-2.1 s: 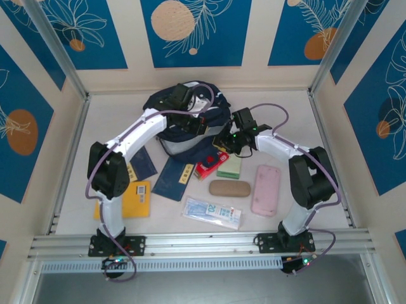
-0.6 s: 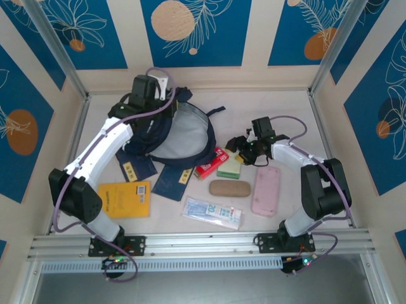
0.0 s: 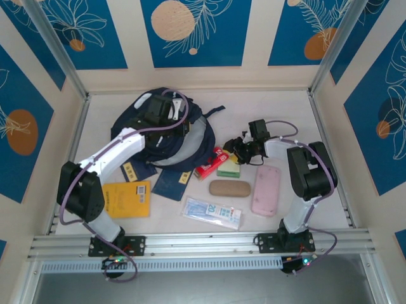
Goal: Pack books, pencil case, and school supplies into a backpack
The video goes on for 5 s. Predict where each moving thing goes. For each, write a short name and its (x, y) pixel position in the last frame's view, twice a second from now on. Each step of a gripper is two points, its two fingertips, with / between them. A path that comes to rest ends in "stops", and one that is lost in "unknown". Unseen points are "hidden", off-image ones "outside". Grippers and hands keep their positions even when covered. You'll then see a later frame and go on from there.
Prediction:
navy backpack: (164, 130) (164, 130) (164, 132) (163, 131) (163, 130) (165, 131) (167, 131) (167, 131) (168, 132) (171, 135) (173, 137)
red box: (211, 163) (210, 159) (223, 146) (226, 135) (220, 125) (206, 119) (177, 120) (166, 123) (161, 128) hidden hidden
robot's left gripper: (189, 126)/(189, 126) (190, 128)/(190, 128) (173, 109)/(173, 109) (165, 102)/(165, 102) (166, 104)/(166, 104) (169, 99)/(169, 99) (171, 96)/(171, 96) (170, 95)/(170, 95) (173, 96)/(173, 96) (186, 116)/(186, 116) (187, 121)/(187, 121)
robot's right gripper: (226, 147)/(232, 154) (221, 148)/(221, 148) (240, 137)/(240, 137) (244, 124)/(245, 125) (247, 112)/(247, 112) (214, 114)/(214, 114) (183, 113)/(184, 113) (165, 109)/(177, 118) (184, 113)/(199, 116) (229, 141)/(246, 151) (236, 171)/(245, 191)

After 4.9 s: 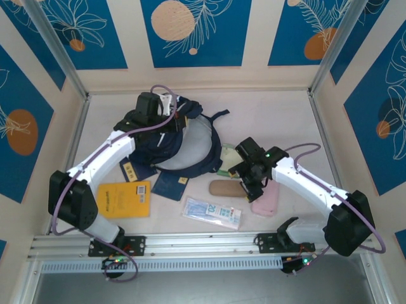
brown glasses case: (230, 188) (230, 188) (231, 188) (223, 165) (200, 146) (175, 136) hidden hidden hidden hidden hidden
robot's left gripper: (187, 121)/(187, 121) (186, 121)/(186, 121) (187, 121)/(187, 121) (182, 115)/(182, 115) (174, 108)/(174, 108) (175, 102)/(175, 102) (175, 97)/(175, 97) (177, 100)/(177, 100) (180, 106)/(180, 106) (190, 121)/(190, 121) (193, 124)/(193, 124)
robot's right gripper: (237, 172)/(248, 191) (231, 173)/(238, 194) (235, 178)/(239, 191) (235, 153)/(242, 165) (200, 126)/(208, 135) (173, 116)/(180, 126) (159, 114)/(170, 127) (168, 117)/(180, 123) (206, 135)/(220, 138) (251, 163)/(272, 173) (258, 178)/(279, 187)

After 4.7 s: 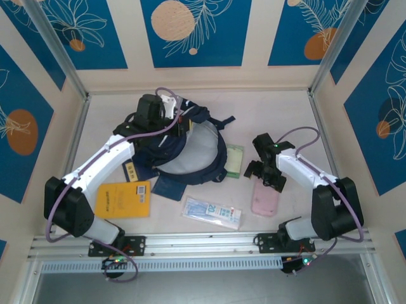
pink pencil case: (266, 191) (266, 191) (266, 191) (266, 191) (264, 187) (246, 165) (216, 143) (198, 138) (180, 133) (173, 132) (173, 133)
robot's left gripper: (191, 123)/(191, 123) (193, 124)/(193, 124) (193, 124)/(193, 124) (193, 124)/(193, 124) (193, 124)/(193, 124) (191, 124)/(191, 124) (181, 115)/(181, 115) (178, 104)/(178, 104) (176, 101)/(176, 101) (181, 107)/(181, 107) (188, 120)/(188, 120)
robot's right gripper: (256, 174)/(278, 184) (258, 179)/(280, 187) (260, 181)/(282, 188) (260, 183)/(282, 190) (259, 180)/(275, 194) (247, 149)/(263, 163) (199, 131)/(215, 142) (172, 119)/(186, 134) (169, 116)/(183, 129) (194, 128)/(211, 132) (230, 175)/(243, 179)

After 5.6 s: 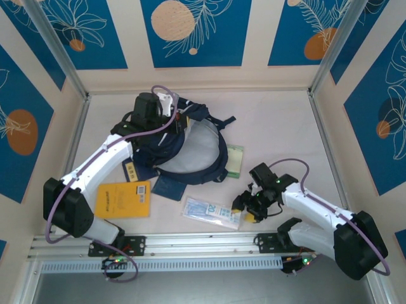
clear pack of pens: (212, 213) (212, 213) (211, 212) (207, 209) (201, 197) (199, 199) stops
robot's right gripper: (236, 207)/(247, 214) (237, 209)/(247, 215) (241, 211)/(250, 216) (238, 210)/(238, 210) (227, 182)/(230, 186) (222, 184)/(228, 189) (226, 195)/(234, 198) (231, 194)/(240, 197) (234, 197)/(235, 197) (229, 180)/(229, 180) (229, 188)/(236, 191)

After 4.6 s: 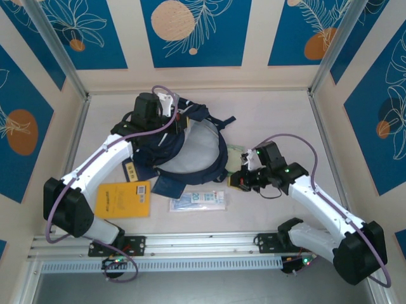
navy backpack: (177, 141) (177, 141) (177, 141) (177, 141) (176, 141) (175, 140) (173, 138) (172, 137) stops
clear pack of pens: (197, 201) (198, 200) (198, 199) (199, 198) (217, 177) (227, 151) (210, 117) (203, 124) (195, 132) (191, 137) (192, 138)
robot's left gripper: (188, 120)/(188, 120) (188, 120)/(188, 120) (188, 120)/(188, 120) (188, 120)/(188, 120) (187, 119)/(187, 119) (180, 112)/(180, 112) (174, 102)/(174, 102) (165, 89)/(165, 89) (165, 89)/(165, 89) (169, 90)/(169, 90) (169, 90)/(169, 90)
robot's right gripper: (230, 179)/(230, 179) (227, 191)/(234, 193) (230, 198)/(232, 198) (231, 190)/(231, 190) (229, 169)/(229, 169) (229, 123)/(229, 123) (210, 84)/(211, 84) (179, 77)/(179, 77) (189, 121)/(189, 121) (197, 128)/(201, 130) (175, 116)/(182, 119)

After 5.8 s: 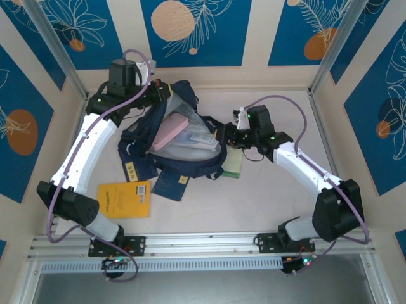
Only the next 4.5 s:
navy backpack: (172, 134) (172, 137) (174, 138) (175, 137) (177, 136) (177, 138) (177, 141) (175, 130) (173, 125) (170, 124)
pink pencil case: (168, 132) (169, 132) (170, 133) (172, 132) (175, 132) (176, 132) (177, 132) hidden hidden hidden
clear pack of pens: (193, 140) (195, 141) (197, 141) (199, 137) (200, 133) (200, 138) (200, 143) (195, 130) hidden hidden
green notepad: (230, 161) (230, 161) (230, 161) (230, 161) (230, 161) (230, 161) (230, 161) (229, 164) (224, 178) (217, 201)
robot's left gripper: (171, 90)/(171, 90) (176, 97)/(176, 97) (175, 99)/(175, 99) (169, 99)/(169, 99) (175, 104)/(175, 104) (181, 109)/(181, 109) (175, 105)/(175, 105) (171, 95)/(171, 95) (175, 115)/(187, 113) (178, 143)/(189, 143)
robot's right gripper: (218, 130)/(224, 133) (217, 130)/(229, 134) (211, 127)/(224, 126) (232, 118)/(232, 118) (221, 114)/(221, 114) (226, 122)/(238, 124) (244, 138)/(250, 141) (236, 136)/(242, 139) (235, 163)/(240, 164) (229, 176)/(239, 177)

